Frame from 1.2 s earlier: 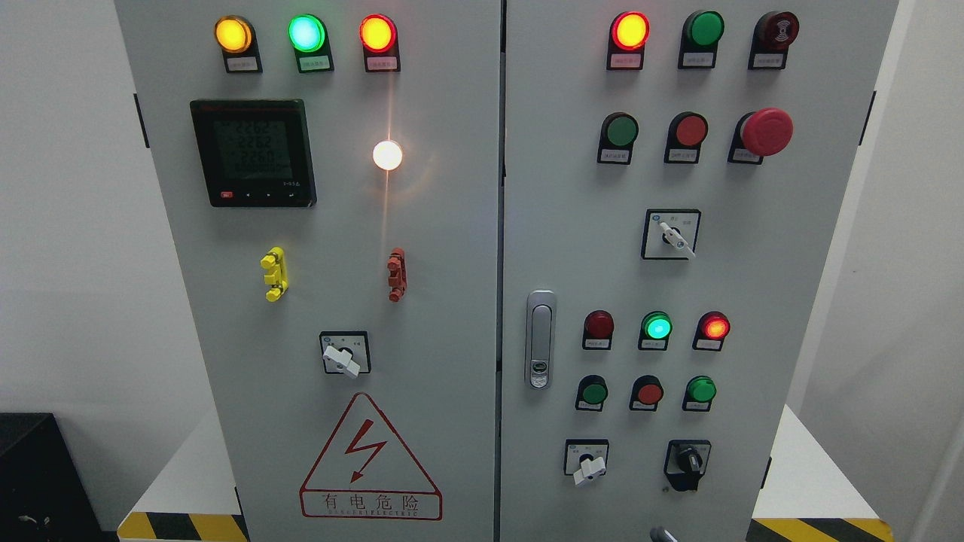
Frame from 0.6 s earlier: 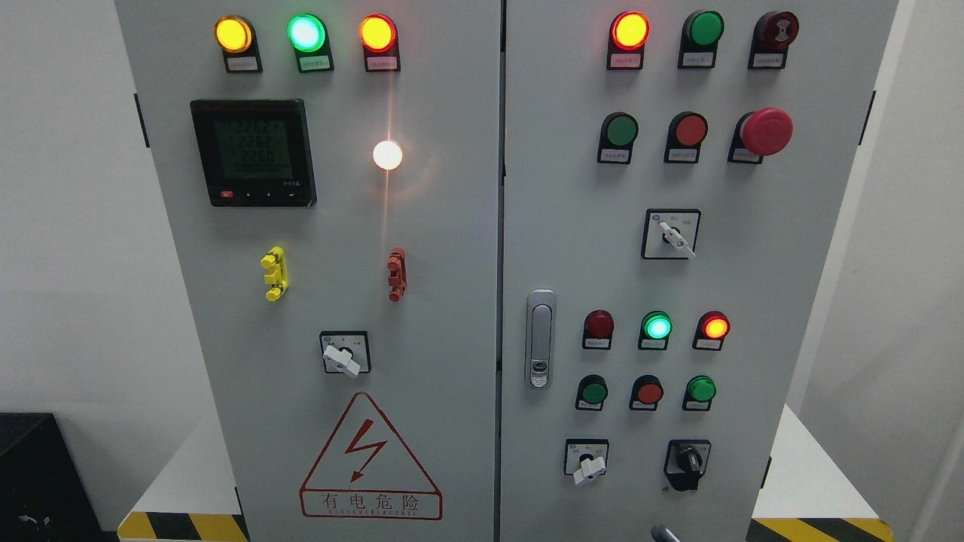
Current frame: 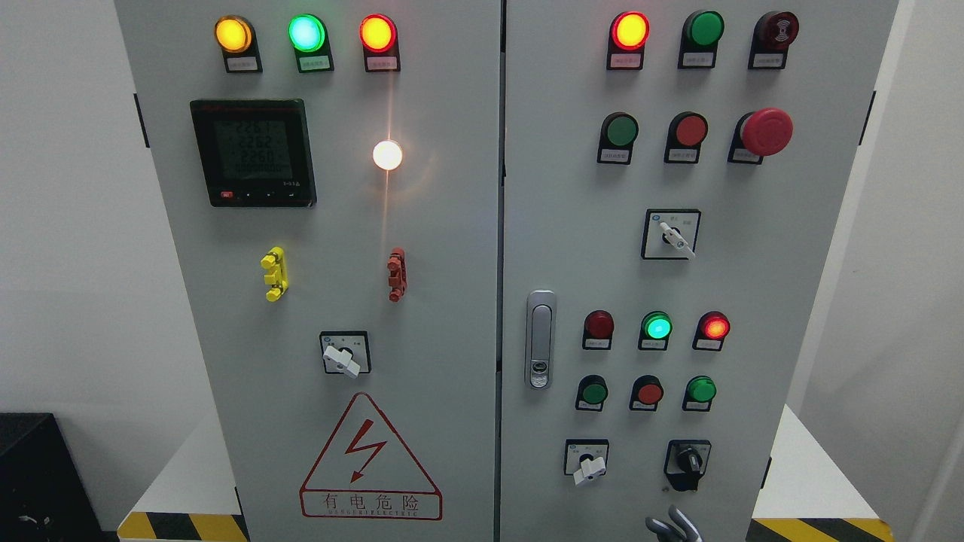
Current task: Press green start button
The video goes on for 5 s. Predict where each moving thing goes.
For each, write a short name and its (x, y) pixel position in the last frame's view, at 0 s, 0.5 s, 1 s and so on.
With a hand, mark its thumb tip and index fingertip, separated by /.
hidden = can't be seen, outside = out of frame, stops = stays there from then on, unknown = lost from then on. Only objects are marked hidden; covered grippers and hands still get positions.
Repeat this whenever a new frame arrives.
five-fingered robot hand: (633, 540)/(672, 510) (615, 540)/(656, 483) (599, 539)/(641, 457) (587, 525)/(631, 439) (576, 512)/(621, 421) (568, 499)/(612, 409) (561, 486)/(602, 398) (554, 475)/(594, 390) (554, 474)/(592, 390) (558, 483)/(590, 402) (579, 495)/(623, 413)

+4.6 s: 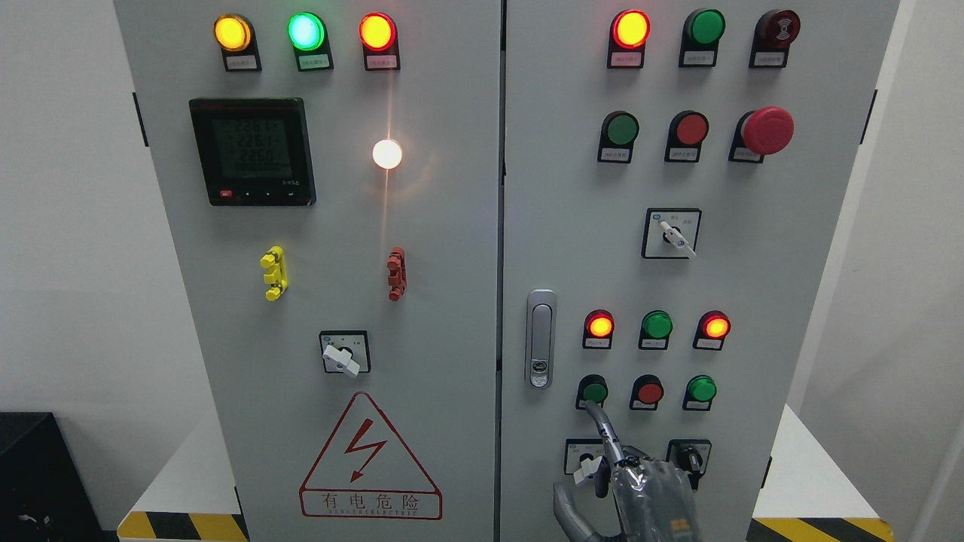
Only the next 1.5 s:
five-fingered robot hand: (559, 485)/(589, 405) (584, 498)/(631, 415) (616, 524)/(675, 431) (627, 540)/(664, 449)

